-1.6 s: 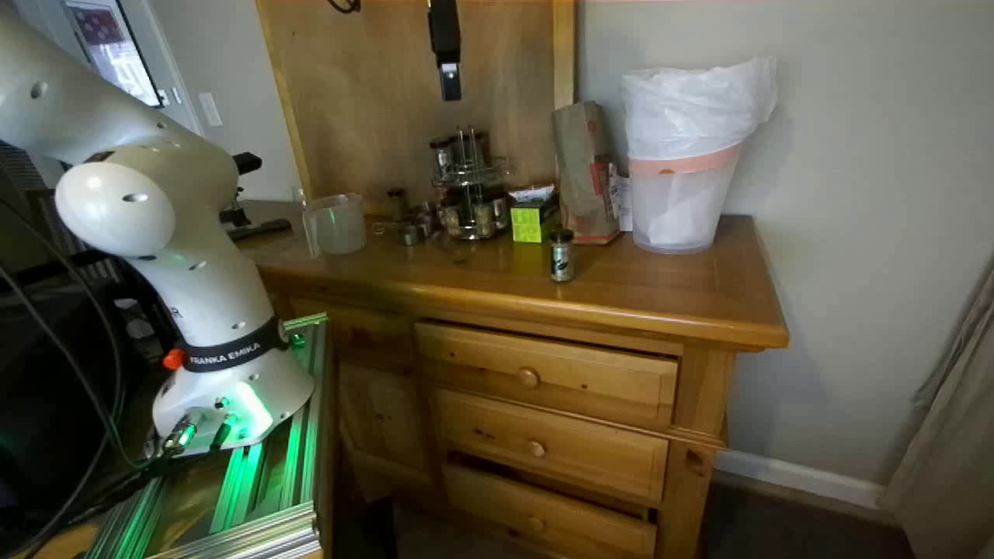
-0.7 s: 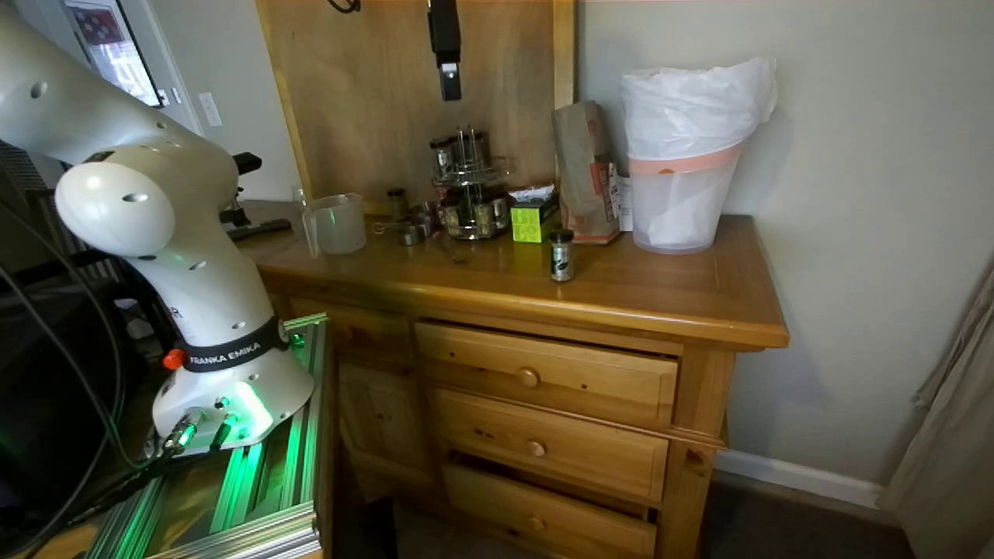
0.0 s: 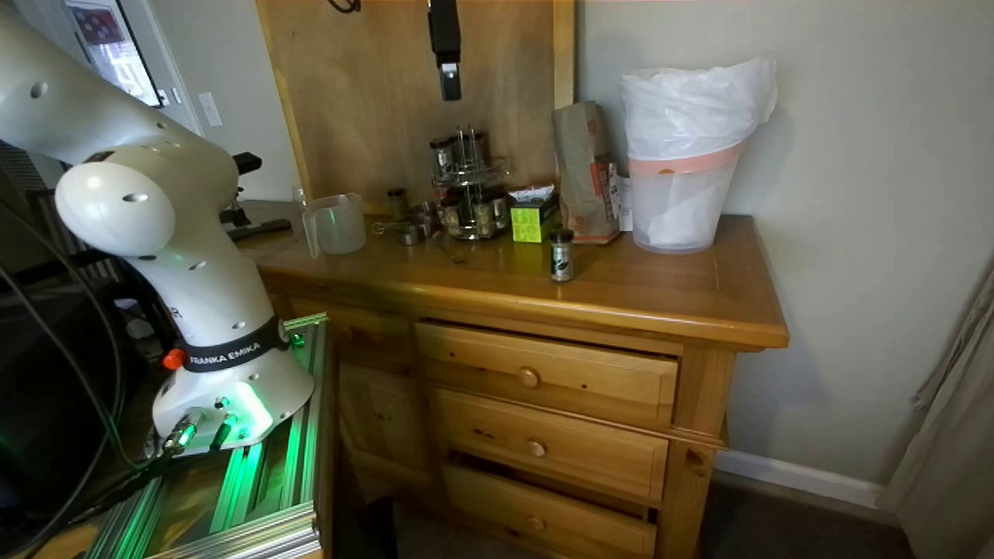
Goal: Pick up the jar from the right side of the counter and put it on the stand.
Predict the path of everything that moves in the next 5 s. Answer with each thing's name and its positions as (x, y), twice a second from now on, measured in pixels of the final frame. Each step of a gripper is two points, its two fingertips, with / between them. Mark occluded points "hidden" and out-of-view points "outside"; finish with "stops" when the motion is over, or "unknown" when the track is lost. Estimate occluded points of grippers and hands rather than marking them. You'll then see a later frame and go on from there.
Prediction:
gripper: (453, 99)/(452, 99) (472, 112)/(464, 110) (533, 172)/(515, 164) (534, 169)/(515, 162) (537, 171)/(517, 163) (545, 199)/(518, 189) (552, 215)/(521, 209) (572, 214)/(539, 216) (577, 228)/(545, 229) (566, 243)/(538, 241) (559, 246)/(531, 240)

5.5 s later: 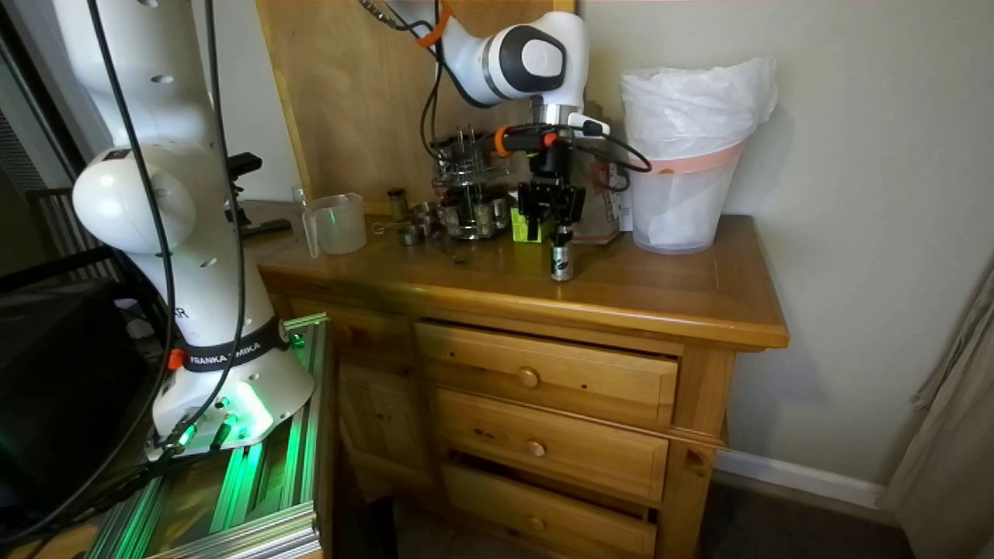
glass spice jar with black lid: (561, 256) (561, 253) (559, 253) (557, 253) (556, 253) (554, 253) (554, 250) (554, 248) (554, 248) (553, 246) (518, 205)
gripper: (559, 246)/(534, 241) (554, 247)/(547, 246) (556, 247)/(549, 246) (558, 246)/(533, 239) (557, 243)/(525, 232) (554, 244)/(527, 235) (551, 243)/(536, 238) (561, 239)/(534, 231) (569, 237)/(536, 228) (564, 239)/(547, 234) (529, 193)/(511, 190)

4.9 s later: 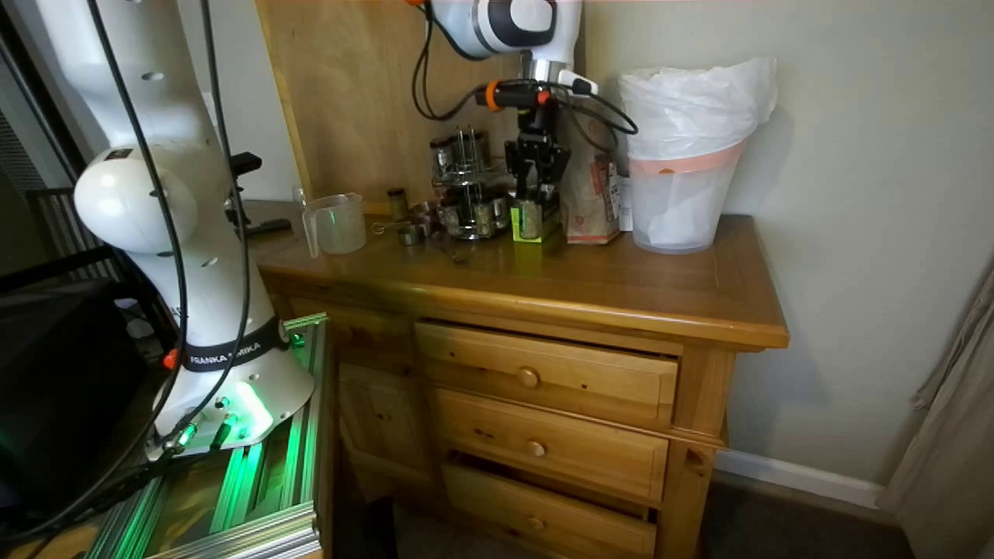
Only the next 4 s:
glass spice jar with black lid: (530, 214) (442, 143) (422, 133) (443, 142) (454, 145) (455, 149) (452, 154) stops
gripper: (540, 204)/(522, 200) (454, 130)/(434, 127) (433, 123)/(412, 117) (452, 126)/(433, 124) (462, 131)/(443, 131) (464, 136)/(445, 137) (460, 141)/(441, 142) (464, 145)/(439, 146) (469, 135)/(432, 136)

